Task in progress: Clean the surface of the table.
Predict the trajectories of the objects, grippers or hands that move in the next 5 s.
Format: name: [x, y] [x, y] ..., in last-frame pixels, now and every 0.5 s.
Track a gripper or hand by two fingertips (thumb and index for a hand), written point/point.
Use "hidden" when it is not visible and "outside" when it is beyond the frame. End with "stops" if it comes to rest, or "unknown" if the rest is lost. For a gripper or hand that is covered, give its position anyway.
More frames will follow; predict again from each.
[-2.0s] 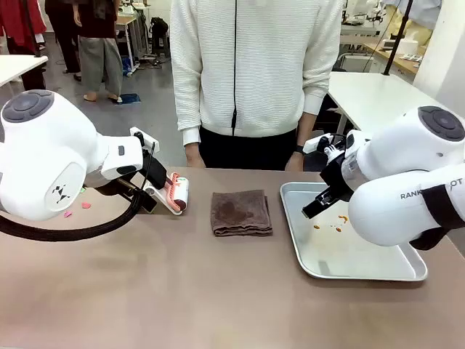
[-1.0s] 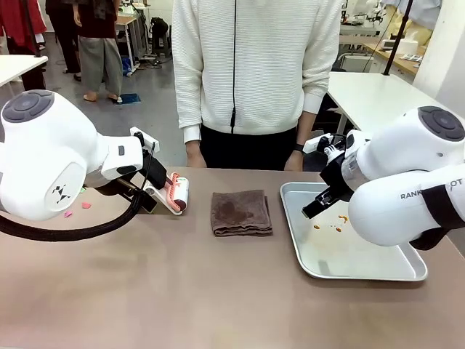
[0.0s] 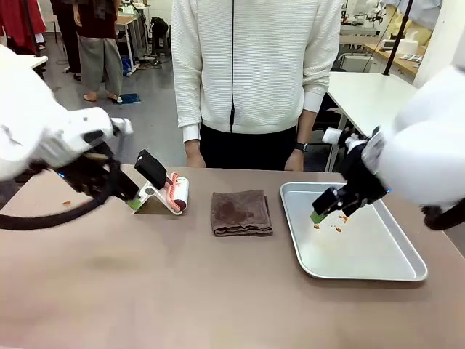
robot's left gripper: [141, 210]/[111, 203] [72, 145]/[48, 157] outside outside outside outside [70, 126]/[52, 145] [131, 160]/[108, 170] [128, 163]/[105, 175] [132, 163]/[108, 176] [146, 153]/[124, 171]
robot's right gripper: [343, 214]/[313, 221] [392, 161]/[368, 140] outside outside outside outside [400, 176]/[371, 158] [321, 181]/[291, 175] [298, 190]/[269, 182] [296, 189]/[267, 182] [273, 204]/[245, 198]

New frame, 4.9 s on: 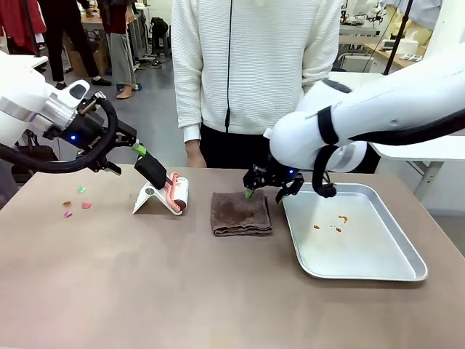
pink lint roller with black handle: [165, 182] [165, 182] [165, 182] [165, 182] [165, 182] [165, 181] [167, 179] [169, 174] [153, 162] [108, 141] [56, 143]
folded brown cloth: [241, 213] [241, 213] [241, 213] [241, 213] [242, 213] [243, 213] [242, 213] [238, 208] [249, 196] [286, 179] [344, 156]
robot's left gripper: [144, 155]/[122, 173] [154, 153]/[133, 171] [157, 155]/[135, 173] [153, 155]/[132, 173] [149, 164]/[145, 168] [149, 165]/[148, 165] [151, 162]/[146, 166] [153, 160]/[148, 164] [148, 138]/[146, 144] [90, 114]/[91, 123] [6, 126]/[10, 136]
robot's right gripper: [277, 200]/[249, 195] [268, 209]/[239, 204] [274, 212]/[245, 209] [274, 213]/[245, 210] [261, 216]/[256, 216] [258, 214]/[255, 214] [256, 214]/[254, 214] [253, 211]/[251, 211] [247, 180]/[246, 179] [273, 163]/[273, 161] [360, 143]/[361, 140]

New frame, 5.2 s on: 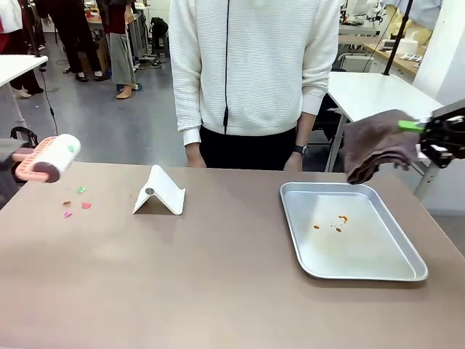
pink lint roller with black handle: [31, 156] [16, 154] stops
folded brown cloth: [379, 143] [396, 149] [397, 148] [397, 148] [397, 148] [397, 148] [390, 163] [376, 195] [373, 205] [371, 216] [360, 220]
hand on the left: [205, 173]/[200, 182] [205, 173]/[200, 182] [205, 173]/[200, 182] [205, 173]/[200, 181] [204, 172]/[199, 180] [203, 171]/[198, 180] [202, 171]/[197, 180] [202, 171]/[197, 180] [201, 171]/[196, 180] [200, 171]/[195, 180] [195, 172]/[190, 181]
hand on the right: [284, 176]/[288, 185] [283, 176]/[287, 185] [283, 176]/[287, 185] [280, 168]/[282, 177] [288, 151]/[296, 163] [305, 140]/[327, 158] [306, 141]/[328, 159] [306, 142]/[329, 159] [306, 143]/[328, 161] [305, 144]/[327, 162] [286, 142]/[291, 157]
robot's right gripper: [394, 130]/[395, 127] [414, 135]/[416, 132] [416, 134]/[417, 131] [416, 134]/[417, 131] [416, 134]/[417, 131] [416, 134]/[417, 131] [408, 142]/[409, 139] [389, 189]/[388, 188] [401, 201]/[399, 200] [378, 214]/[376, 213] [347, 219]/[345, 218]

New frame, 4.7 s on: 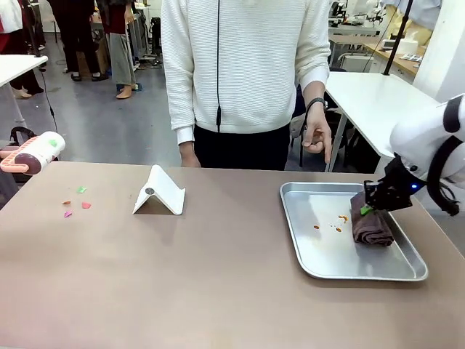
folded brown cloth: [370, 220] [354, 221] [331, 222] [322, 222] [334, 220] [355, 219] [352, 208] [362, 183] [378, 175] [386, 178] [386, 178]
hand on the left: [200, 172]/[195, 180] [192, 173]/[187, 182] [185, 177]/[180, 186] [186, 177]/[181, 186] [193, 174]/[188, 183] [212, 171]/[207, 180] [223, 170]/[218, 179] [215, 171]/[210, 180] [208, 173]/[203, 181] stops
hand on the right: [304, 145]/[327, 163] [274, 140]/[267, 153] [280, 170]/[285, 177] [279, 172]/[285, 180] [279, 173]/[285, 181] [292, 174]/[296, 183] [299, 176]/[303, 185] [292, 177]/[296, 185] [286, 177]/[289, 185] [282, 177]/[286, 185] [281, 176]/[285, 185]
robot's right gripper: [364, 214]/[362, 213] [337, 221]/[336, 220] [314, 223]/[313, 223] [302, 225]/[300, 225] [316, 221]/[314, 221] [354, 218]/[352, 217] [355, 209]/[353, 207] [360, 165]/[360, 163] [404, 160]/[406, 158] [397, 163]/[398, 160] [397, 163]/[398, 160]

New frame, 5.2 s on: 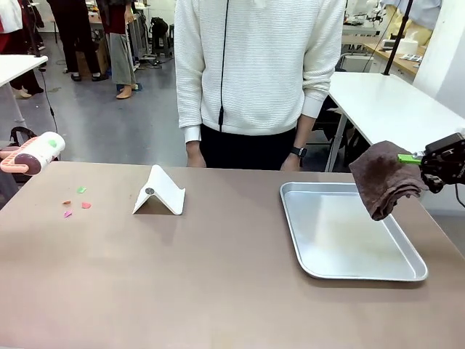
pink lint roller with black handle: [18, 153] [20, 156] [11, 178] [15, 198] [22, 204] [26, 206] [37, 205] [59, 201] [70, 194] [39, 174] [9, 154]
orange paper scrap: [67, 203] [67, 203] [67, 203] [67, 203] [67, 203] [67, 203] hidden [94, 192] [104, 184] [69, 161] [35, 138]
coral red paper scrap: [86, 206] [86, 206] [86, 206] [86, 206] [86, 206] [86, 206] [86, 206] hidden [88, 188] [48, 163] [9, 139]
magenta paper scrap: [68, 214] [68, 214] [68, 214] [68, 214] [68, 214] [68, 214] [71, 212] [91, 201] [101, 193] [62, 171] [24, 149]
robot's left gripper: outside outside outside outside outside outside [1, 196]/outside [34, 192]/[30, 199] [55, 187]/[51, 193] [37, 166]/[36, 173] outside

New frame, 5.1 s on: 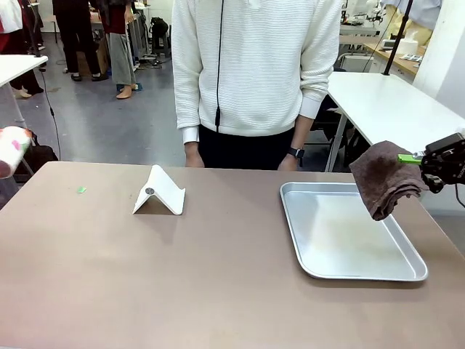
pink lint roller with black handle: [3, 151] hidden hidden [1, 162] [13, 166] [18, 168] [25, 175] [41, 180] [59, 178] [63, 164] [42, 140]
green paper scrap: [81, 190] [81, 190] [81, 190] [81, 190] [81, 190] [81, 190] [81, 190] [81, 190] hidden [95, 159] [77, 135]
orange paper scrap: [28, 133] hidden hidden [20, 145] [45, 156] [52, 160] [52, 163] hidden hidden [97, 151] [85, 124]
coral red paper scrap: [1, 134] hidden hidden hidden [33, 159] [35, 160] [46, 168] [63, 174] hidden hidden hidden
magenta paper scrap: [16, 145] hidden hidden [15, 157] [41, 164] [49, 167] [49, 170] hidden hidden [94, 160] [81, 136]
robot's left gripper: outside outside outside outside outside outside outside [14, 173]/[12, 179] [37, 172]/[35, 177] [53, 159]/[52, 165] outside

